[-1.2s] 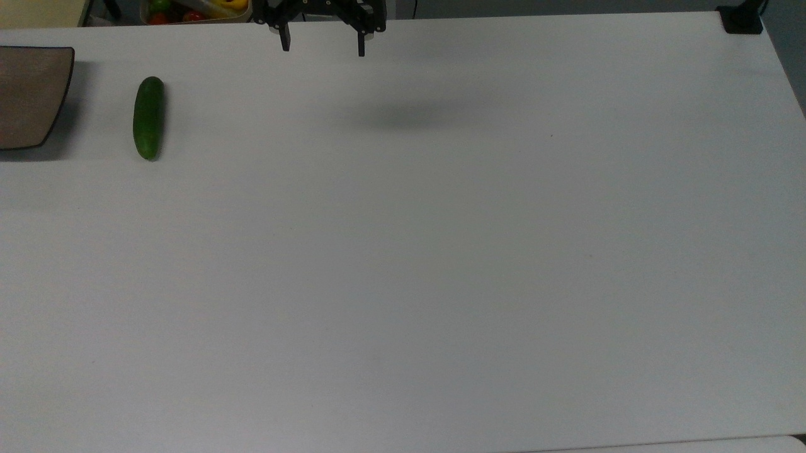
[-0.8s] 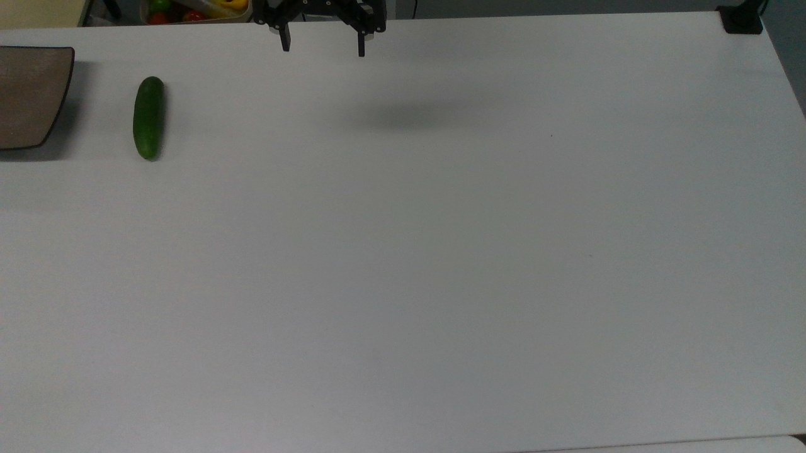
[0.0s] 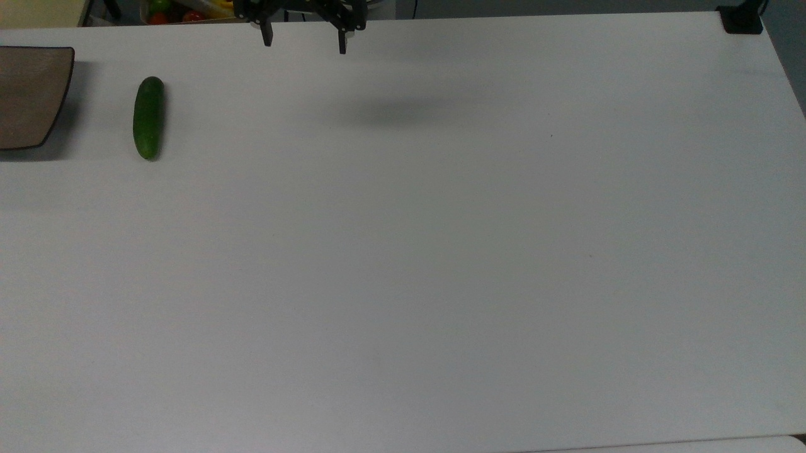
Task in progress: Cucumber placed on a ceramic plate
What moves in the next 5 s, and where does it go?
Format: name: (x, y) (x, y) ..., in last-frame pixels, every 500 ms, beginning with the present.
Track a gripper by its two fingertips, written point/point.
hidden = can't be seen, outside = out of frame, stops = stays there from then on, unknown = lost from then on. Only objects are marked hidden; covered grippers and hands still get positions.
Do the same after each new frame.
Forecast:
gripper: (269, 41)/(337, 48) (223, 47)/(287, 60) (172, 59)/(234, 76) (150, 75)/(209, 92) (141, 101)/(195, 118) (131, 112)/(184, 129) (130, 116)/(181, 133) (126, 117)/(175, 133) (133, 122)/(166, 131) stops

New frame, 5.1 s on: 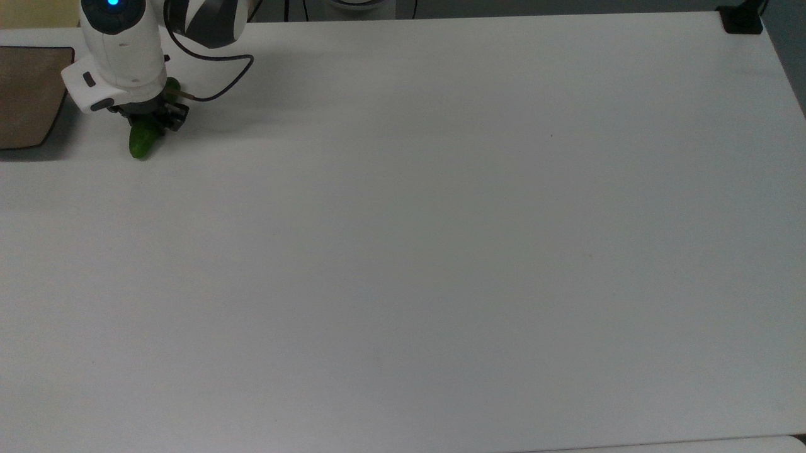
green cucumber: (154, 118) (128, 112) (87, 92) (56, 69) (42, 67) (22, 77) (10, 87) (18, 96) (19, 92) (13, 85) (15, 86)
gripper: (135, 123)/(162, 131) (110, 118)/(138, 128) (65, 96)/(93, 108) (34, 69)/(62, 81) (23, 71)/(51, 82) (8, 68)/(46, 85) (2, 64)/(54, 87) (12, 63)/(58, 87) (62, 50)/(106, 73) outside/(192, 9) (226, 17)/(291, 23)

